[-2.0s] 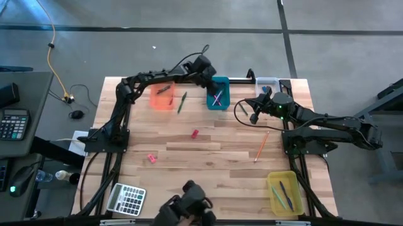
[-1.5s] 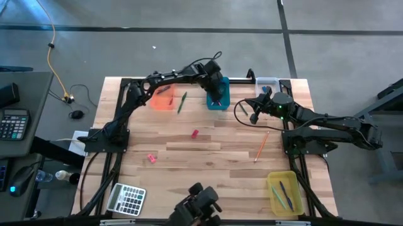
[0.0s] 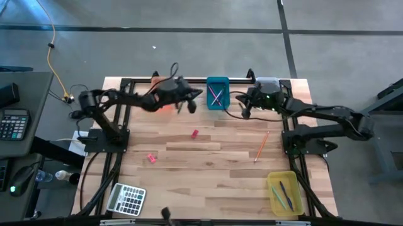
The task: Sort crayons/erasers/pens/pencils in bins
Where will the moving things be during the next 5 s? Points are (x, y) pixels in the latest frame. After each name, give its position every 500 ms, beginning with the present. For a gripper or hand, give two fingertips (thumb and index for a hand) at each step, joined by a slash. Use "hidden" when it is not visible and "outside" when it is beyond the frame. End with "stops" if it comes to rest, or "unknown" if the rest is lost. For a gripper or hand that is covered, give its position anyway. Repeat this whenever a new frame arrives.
white pen: (217, 98) (217, 98) (217, 98) (217, 98) (218, 95) (219, 90) (221, 85) (225, 95) (236, 120) (260, 163) (280, 198)
hand on the right: outside outside (244, 215)/(241, 207) (241, 208)/(237, 199) (241, 206)/(237, 198) (243, 209)/(240, 201) (246, 212)/(243, 204) outside outside outside outside
robot's left gripper: (203, 91)/(203, 91) (182, 97)/(182, 97) (173, 99)/(173, 99) (172, 99)/(172, 99) (173, 100)/(173, 100) (173, 100)/(173, 100) (173, 100)/(173, 100) (173, 101)/(173, 101) (172, 103)/(172, 103) (176, 110)/(176, 110) (178, 118)/(178, 118)
robot's right gripper: (235, 97)/(235, 97) (221, 92)/(221, 92) (219, 93)/(219, 91) (221, 97)/(220, 92) (222, 96)/(221, 92) (222, 95)/(221, 93) (223, 90)/(223, 88) (226, 98)/(227, 97) (246, 130)/(248, 129) (269, 166)/(271, 166) (284, 195)/(286, 195)

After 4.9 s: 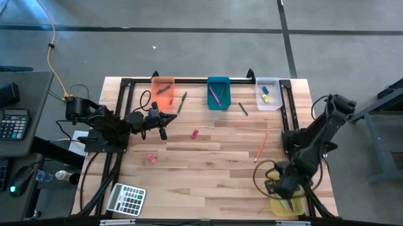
dark green crayon: (243, 109) (243, 109) (243, 109) (243, 109) (243, 109) (243, 109) hidden hidden hidden (241, 115) (228, 118)
robot's left gripper: (177, 116)/(177, 116) (177, 118)/(177, 118) (177, 118)/(177, 118) (179, 118)/(179, 118) (179, 118)/(179, 118) (181, 112)/(181, 112) (181, 109)/(181, 109) (182, 110)/(182, 110) (182, 110)/(182, 110) (182, 110)/(182, 110) (184, 112)/(184, 112)
robot's right gripper: (283, 192)/(285, 192) (287, 202)/(288, 202) (284, 202)/(288, 200) (264, 183)/(264, 183) (237, 152)/(237, 152) (240, 120)/(241, 118) (240, 113)/(244, 110) (243, 114)/(247, 112) (245, 115)/(246, 114) (248, 120)/(249, 120) (229, 125)/(229, 124)

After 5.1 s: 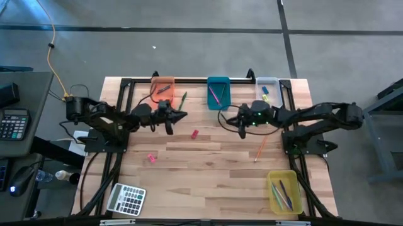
dark green crayon: (225, 119) (224, 117) (222, 119) (222, 119) (222, 119) (219, 116) (207, 107) hidden hidden hidden hidden
robot's left gripper: (187, 114)/(187, 114) (204, 112)/(204, 117) (219, 115)/(220, 123) (223, 116)/(223, 121) (224, 119)/(224, 120) (223, 116)/(223, 116) (201, 99)/(201, 100) (170, 79)/(170, 79) (166, 87)/(166, 87) (164, 85)/(166, 86) (180, 99)/(181, 101)
robot's right gripper: (226, 123)/(226, 122) (223, 118)/(223, 118) (222, 121)/(222, 120) (222, 123)/(222, 122) (222, 124)/(222, 121) (222, 122)/(222, 113) (222, 125)/(222, 116) (222, 121)/(222, 120) stops

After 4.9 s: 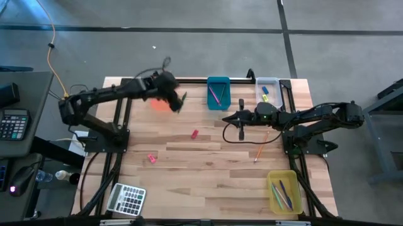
dark pink eraser: (195, 134) (195, 134) (195, 134) (195, 134) (196, 134) (198, 135) (200, 135) (204, 132) (210, 126) (215, 130) (215, 131)
robot's left gripper: (175, 92)/(176, 94) (191, 120)/(191, 120) (192, 136)/(193, 138) (192, 133)/(197, 138) (193, 135)/(195, 137) (194, 136)/(195, 137) (197, 134)/(198, 136) (202, 132)/(203, 134) (209, 126)/(209, 127) (213, 130)/(213, 131) (215, 132)/(215, 133)
robot's right gripper: (222, 120)/(222, 120) (223, 118)/(223, 118) (222, 118)/(222, 117) (222, 118)/(222, 118) (223, 118)/(223, 118) (223, 118)/(223, 118) (223, 118)/(223, 118) (223, 119)/(223, 119) (222, 122)/(223, 120) (221, 129)/(221, 126) (218, 132)/(218, 129)

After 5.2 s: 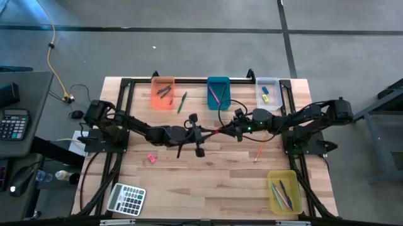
dark pink eraser: (215, 131) (215, 128) (215, 123) (220, 111) (224, 104) hidden hidden hidden hidden hidden hidden
robot's left gripper: (215, 131)/(215, 132) (215, 127)/(216, 130) (208, 123)/(209, 130) (198, 120)/(200, 123) (194, 113)/(194, 113) (195, 114)/(195, 114) stops
robot's right gripper: (218, 131)/(218, 130) (218, 129)/(218, 129) (218, 125)/(218, 125) (220, 116)/(220, 115) (237, 95)/(237, 95) (267, 91)/(268, 91) (269, 93)/(270, 93) (268, 96)/(271, 95) (263, 96)/(264, 95) (253, 121)/(253, 121) (260, 141)/(260, 141)

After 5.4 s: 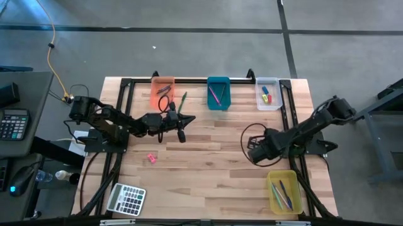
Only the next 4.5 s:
orange pencil: hidden hidden hidden hidden hidden (227, 95) (222, 87) (221, 84) (221, 87) (221, 92)
robot's right gripper: (264, 148)/(265, 148) (260, 149)/(264, 150) (263, 149)/(264, 149) (259, 144)/(259, 144) (245, 129)/(245, 129) (228, 102)/(229, 102) (220, 85)/(221, 85) (218, 82)/(219, 82) (219, 86)/(220, 85) (219, 91)/(219, 91)

